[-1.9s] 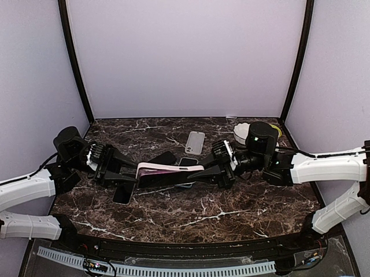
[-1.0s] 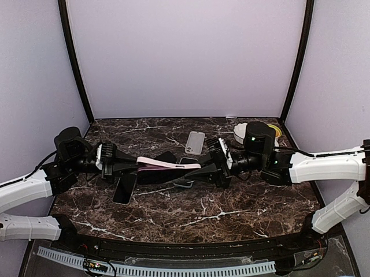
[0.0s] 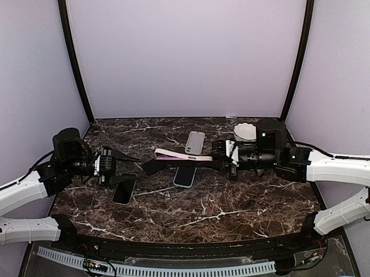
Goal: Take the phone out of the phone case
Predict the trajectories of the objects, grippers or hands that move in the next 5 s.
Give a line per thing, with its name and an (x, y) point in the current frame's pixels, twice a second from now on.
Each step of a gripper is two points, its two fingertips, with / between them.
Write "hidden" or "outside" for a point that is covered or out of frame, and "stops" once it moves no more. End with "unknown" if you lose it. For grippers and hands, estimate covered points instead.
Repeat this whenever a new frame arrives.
purple phone: (183, 162) (177, 167) (175, 169) (173, 169) (171, 170) (171, 186) (171, 189) (170, 190) (169, 188) (167, 189) (166, 189)
pink phone case: (183, 158) (177, 164) (174, 166) (172, 167) (170, 167) (173, 184) (172, 188) (172, 188) (171, 187) (168, 187) (168, 187)
robot's left gripper: (141, 161)/(140, 177) (143, 164)/(141, 178) (147, 166)/(145, 178) (149, 167)/(148, 177) (151, 167)/(151, 171) (156, 182)/(155, 186) (156, 185)/(156, 189) (156, 186)/(156, 190) (156, 184)/(156, 188) (154, 185)/(154, 189) (153, 187)/(152, 190)
robot's right gripper: (199, 164)/(199, 161) (191, 172)/(191, 169) (189, 172)/(189, 168) (186, 172)/(186, 169) (183, 176)/(183, 163) (172, 178)/(176, 147) (157, 192)/(163, 164) (154, 184)/(161, 165) (157, 183)/(161, 170) (156, 184)/(159, 175) (154, 186)/(157, 179)

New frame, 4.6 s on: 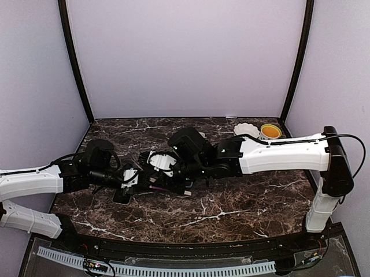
purple phone: (166, 189) (165, 189) (164, 189) (163, 189) (161, 185) (160, 182) (159, 175) (158, 165) (141, 145) (134, 130) (138, 141)
pink phone case: (168, 187) (167, 187) (167, 187) (168, 188) (177, 188) (187, 188) (201, 174) (216, 156) (214, 156) (214, 156) (213, 160)
robot's left gripper: (154, 185)/(153, 189) (152, 187)/(152, 190) (152, 186)/(152, 190) (152, 186)/(151, 189) (152, 182)/(152, 186) (151, 179)/(151, 183) (150, 170)/(150, 174) (146, 161)/(147, 165) (132, 142)/(133, 145) (127, 127)/(129, 128) (128, 139)/(130, 138)
robot's right gripper: (156, 185)/(158, 176) (154, 186)/(156, 180) (154, 185)/(155, 183) (155, 186)/(156, 183) (159, 178)/(160, 176) (176, 180)/(177, 178) (206, 164)/(207, 163) (216, 142)/(218, 142) (218, 143)/(219, 143) (219, 143)/(221, 144) (223, 142)/(232, 142)

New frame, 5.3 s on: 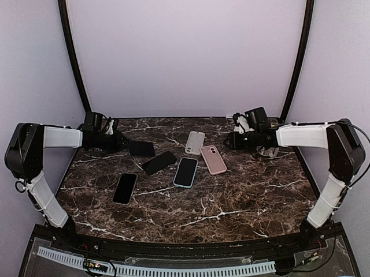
black phone in clear case: (125, 188) (125, 188) (125, 188) (125, 188) (125, 188) (125, 188) (125, 188) (125, 188) (126, 189) (131, 186) (137, 181)
robot's left gripper: (130, 145)/(132, 144) (131, 147)/(132, 146) (130, 150)/(132, 149) (124, 161)/(129, 159) (115, 160)/(127, 157) (103, 170)/(122, 168) (111, 189)/(132, 189) (111, 193)/(132, 195) (115, 192)/(133, 195) (118, 193)/(135, 196) (127, 184)/(143, 188)
robot's right gripper: (224, 143)/(233, 143) (224, 150)/(233, 149) (227, 152)/(239, 152) (226, 155)/(239, 156) (221, 152)/(242, 152) (221, 146)/(243, 146) (220, 150)/(241, 150) (220, 151)/(242, 150) (222, 154)/(243, 152) (214, 157)/(234, 157) (193, 163)/(209, 168)

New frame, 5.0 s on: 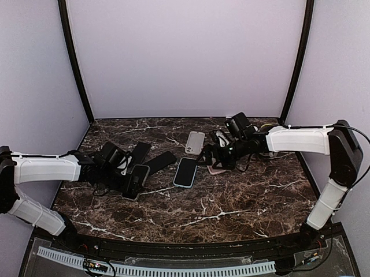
black phone in clear case: (136, 182) (148, 176) (160, 173) (168, 173) (172, 174) (179, 168) (195, 146) (195, 137) (187, 153) (178, 170) (174, 173)
robot's left gripper: (126, 185)/(142, 189) (137, 179)/(152, 183) (151, 176)/(164, 183) (159, 177)/(172, 185) (162, 177)/(175, 187) (162, 159)/(177, 176) (143, 137)/(158, 159) (139, 140)/(150, 164) (149, 163)/(148, 186) (151, 174)/(148, 193) (153, 183)/(150, 195)
robot's right gripper: (196, 163)/(213, 167) (187, 161)/(203, 168) (177, 159)/(192, 167) (177, 163)/(187, 170) (181, 168)/(182, 170) (185, 166)/(187, 166) (200, 137)/(202, 137) (210, 129)/(211, 127) (202, 151)/(201, 147) (194, 164)/(193, 161) (190, 168)/(188, 165)

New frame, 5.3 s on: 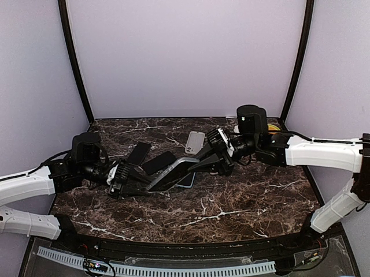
black phone in clear case: (172, 175) (172, 176) (171, 186) (170, 195) (169, 202) (168, 208) (165, 211) (165, 218) (170, 226) (175, 198) (175, 165)
robot's left gripper: (153, 185)/(150, 195) (153, 187)/(151, 194) (152, 196)/(150, 202) (151, 206)/(148, 211) (151, 213)/(148, 219) (150, 217)/(147, 222) (146, 220)/(143, 224) (146, 219)/(145, 219) (151, 193)/(146, 208) (149, 183)/(147, 199) (148, 165)/(148, 182)
robot's right gripper: (188, 170)/(187, 166) (188, 172)/(186, 168) (186, 181)/(184, 177) (184, 192)/(182, 188) (181, 202)/(179, 198) (178, 208)/(176, 204) (173, 211)/(170, 208) (171, 214)/(168, 211) (179, 223)/(176, 220) (184, 196)/(183, 193) (180, 167)/(180, 163)

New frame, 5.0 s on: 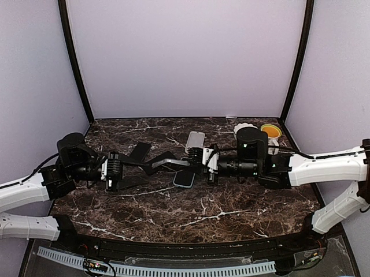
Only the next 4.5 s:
black phone in clear case: (175, 165) (169, 168) (165, 169) (162, 173) (160, 177) (160, 177) (160, 175) (180, 151) (188, 130) (183, 140)
robot's left gripper: (148, 165)/(148, 182) (156, 159)/(156, 173) (159, 166)/(159, 169) (160, 175)/(160, 178) (159, 177)/(159, 181) (158, 173)/(158, 176) (158, 171)/(158, 176) (141, 140)/(148, 168) (139, 140)/(144, 165) (145, 148)/(145, 169)
robot's right gripper: (180, 167)/(180, 163) (173, 170)/(174, 166) (171, 172)/(171, 168) (165, 178)/(168, 147) (168, 185)/(168, 169) (167, 184)/(167, 174) (164, 178)/(165, 174) (187, 155)/(188, 152) (202, 130)/(203, 128) (204, 140)/(203, 136)

